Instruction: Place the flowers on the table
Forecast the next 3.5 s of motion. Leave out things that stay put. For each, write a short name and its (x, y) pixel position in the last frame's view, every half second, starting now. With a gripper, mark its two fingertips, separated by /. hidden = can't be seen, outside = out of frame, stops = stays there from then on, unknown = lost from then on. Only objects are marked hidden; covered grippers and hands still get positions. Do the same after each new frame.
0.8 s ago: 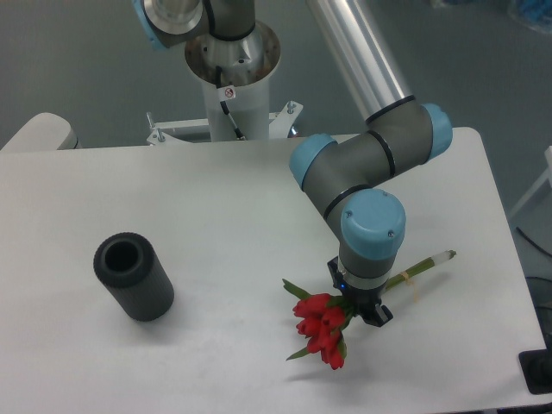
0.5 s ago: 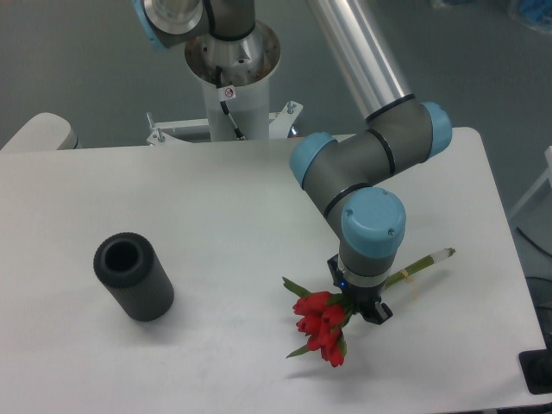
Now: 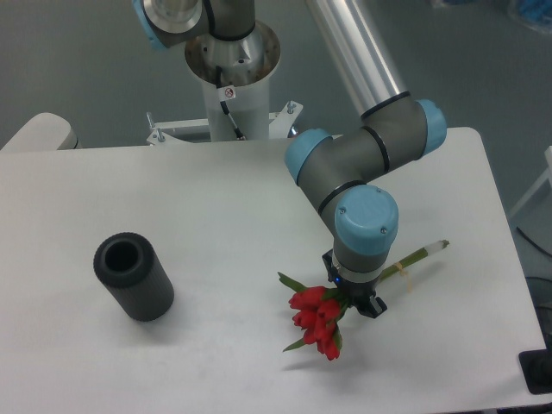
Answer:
red tulip bouquet: (349, 299) (339, 288) (313, 283) (296, 283) (293, 286) stops
black robot gripper: (346, 285)/(359, 302) (335, 277)/(349, 292) (310, 270)/(326, 282) (293, 265)/(313, 279) (289, 259)/(329, 289) (308, 253)/(365, 306) (339, 257)/(391, 321) (348, 261)/(398, 329)

